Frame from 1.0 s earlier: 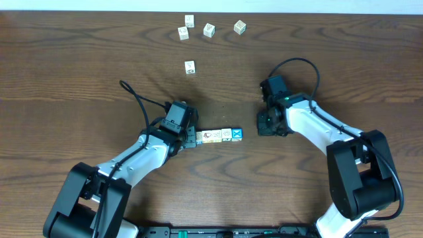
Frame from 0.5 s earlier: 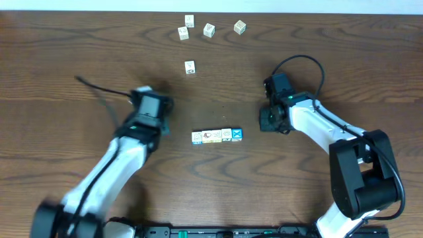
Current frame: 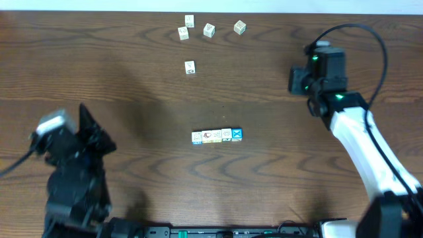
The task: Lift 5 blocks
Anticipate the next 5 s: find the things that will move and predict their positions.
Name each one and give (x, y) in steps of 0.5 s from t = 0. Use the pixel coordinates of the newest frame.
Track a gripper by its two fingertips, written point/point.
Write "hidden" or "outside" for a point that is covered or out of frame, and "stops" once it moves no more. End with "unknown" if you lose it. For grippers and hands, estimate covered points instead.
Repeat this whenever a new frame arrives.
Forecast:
robot's left gripper: (65, 114)/(82, 107) (47, 143)/(79, 128) (47, 143)/(79, 128) (48, 146)/(81, 130) (43, 131)/(67, 117) (81, 141)/(103, 128) (90, 144)/(112, 132) stops
robot's right gripper: (291, 70)/(312, 70) (313, 57)/(351, 61) (311, 78)/(349, 81) (311, 86)/(348, 88) (311, 86)/(348, 88) (311, 86)/(348, 88) (311, 86)/(348, 88) (311, 87)/(348, 89) (380, 114)/outside (326, 126)/(363, 130) (317, 133)/(352, 137)

